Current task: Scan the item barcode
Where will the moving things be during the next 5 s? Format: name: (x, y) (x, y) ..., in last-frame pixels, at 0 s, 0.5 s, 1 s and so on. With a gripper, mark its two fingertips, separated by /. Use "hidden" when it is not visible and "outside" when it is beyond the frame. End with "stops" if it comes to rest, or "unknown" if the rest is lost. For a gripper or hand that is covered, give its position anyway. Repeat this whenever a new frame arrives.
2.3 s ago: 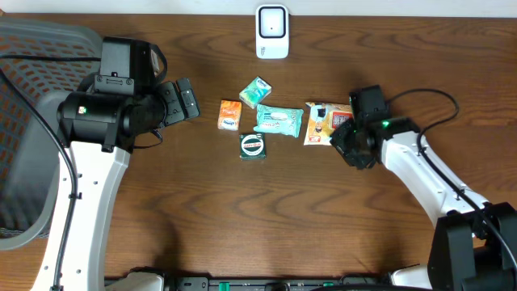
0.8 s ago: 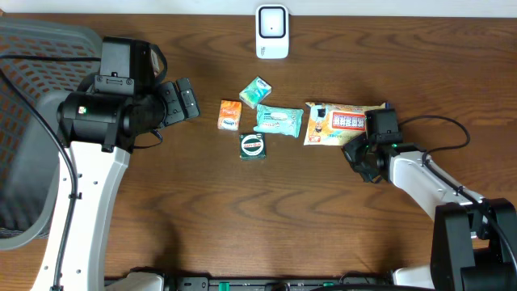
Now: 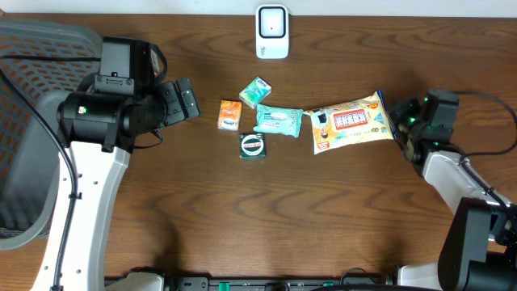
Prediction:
yellow snack bag: (350, 122) (350, 122) (350, 122) (350, 121) (349, 115) (348, 111) (348, 111) (348, 111) (349, 110) (351, 111) (353, 116)
robot's right gripper: (391, 99)/(393, 104) (364, 151)/(364, 151) (375, 142)/(376, 143) (364, 148)/(364, 148) (362, 131)/(362, 131) (382, 74)/(384, 76) (309, 100)/(331, 100) (297, 120)/(322, 113) (309, 128)/(332, 118) (331, 127)/(332, 127) (354, 157)/(354, 157)

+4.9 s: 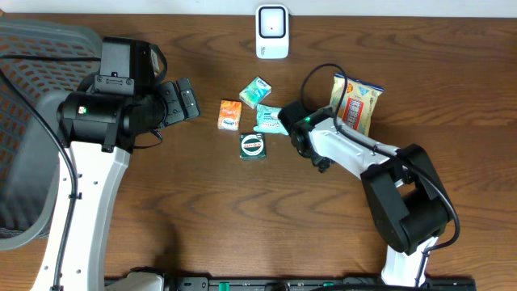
yellow snack bag: (352, 114) (355, 120) (355, 120) (355, 120) (355, 120) (355, 120) (350, 119) (335, 113) (334, 119) (345, 127) (345, 127)
robot's right gripper: (346, 150)/(346, 150) (391, 159)/(391, 159) (382, 132)/(407, 135) (321, 110)/(353, 112) (325, 124)/(357, 120) (343, 123)/(349, 122) (341, 116)/(341, 116) (332, 103)/(332, 103) (340, 114)/(344, 117) (355, 107)/(380, 120) (352, 132)/(381, 146)

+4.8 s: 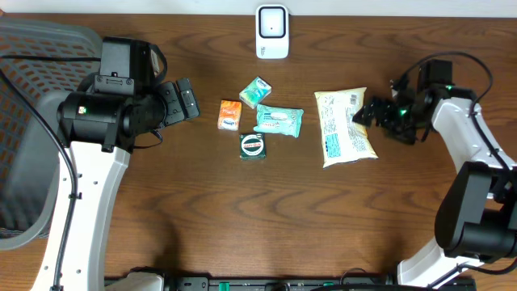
yellow snack bag: (345, 127) (345, 127) (338, 119) (331, 111) (335, 129) (335, 129) (334, 129) (329, 117) (308, 110) (280, 108) (280, 105)
robot's right gripper: (355, 120)/(384, 134) (345, 141)/(372, 155) (349, 143)/(349, 143) (338, 122)/(338, 122) (345, 145)/(356, 151) (345, 130)/(372, 142) (329, 123)/(347, 131) (325, 124)/(325, 124) (312, 101)/(312, 101) (285, 109)/(285, 109) (287, 108)/(287, 108)

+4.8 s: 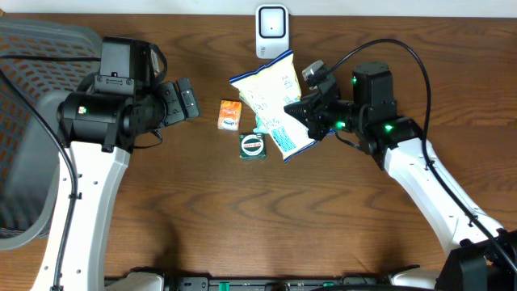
yellow snack bag: (279, 105) (280, 106) (281, 106) (281, 105) (283, 105) (305, 101) (367, 98) (365, 111) (363, 124) (361, 129) (361, 129)
robot's right gripper: (287, 107)/(287, 107) (287, 108)/(287, 108) (288, 108)/(288, 108) (289, 108)/(289, 108) (289, 107)/(289, 107) (306, 103)/(306, 103) (380, 99)/(380, 99) (392, 121)/(392, 121) (352, 126)/(363, 124) (324, 114)/(357, 109) (378, 102)/(400, 108)

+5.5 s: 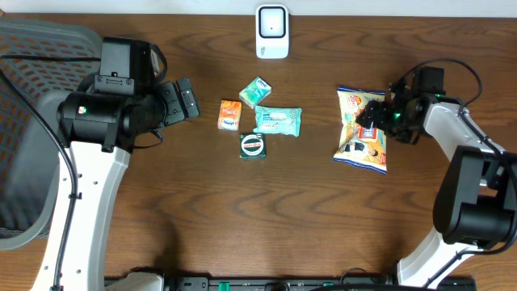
yellow snack bag: (361, 129) (356, 125) (323, 81) (295, 38) (285, 14) (281, 29) (377, 30) (481, 65) hidden hidden (515, 141)
robot's right gripper: (358, 121)/(382, 131) (358, 125)/(358, 125) (330, 84)/(330, 84) (298, 31)/(298, 31) (285, 16)/(285, 16) (284, 34)/(284, 34) (385, 24)/(385, 24) (514, 79)/(515, 81) (507, 84)/outside (392, 76)/(411, 97) (307, 100)/(326, 105)

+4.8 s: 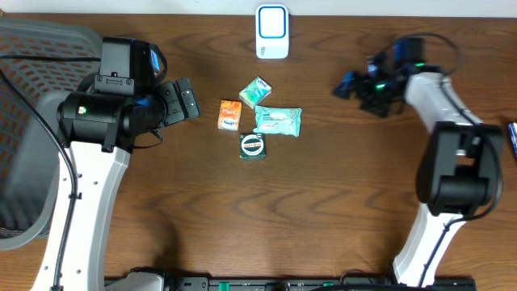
teal wet wipes pack: (278, 120) (278, 120) (274, 126) (273, 133) (274, 134) (274, 134) (274, 134) (274, 134) (281, 131) (316, 115) (339, 107)
robot's right gripper: (331, 93)/(356, 106) (293, 92)/(303, 94) (284, 111)/(290, 112) (287, 139)/(292, 140) (282, 126)/(304, 130) (278, 117)/(302, 119) (269, 123)/(292, 123) (265, 136)/(286, 134) (277, 137)/(277, 137) (327, 125)/(327, 125) (355, 120)/(355, 120)

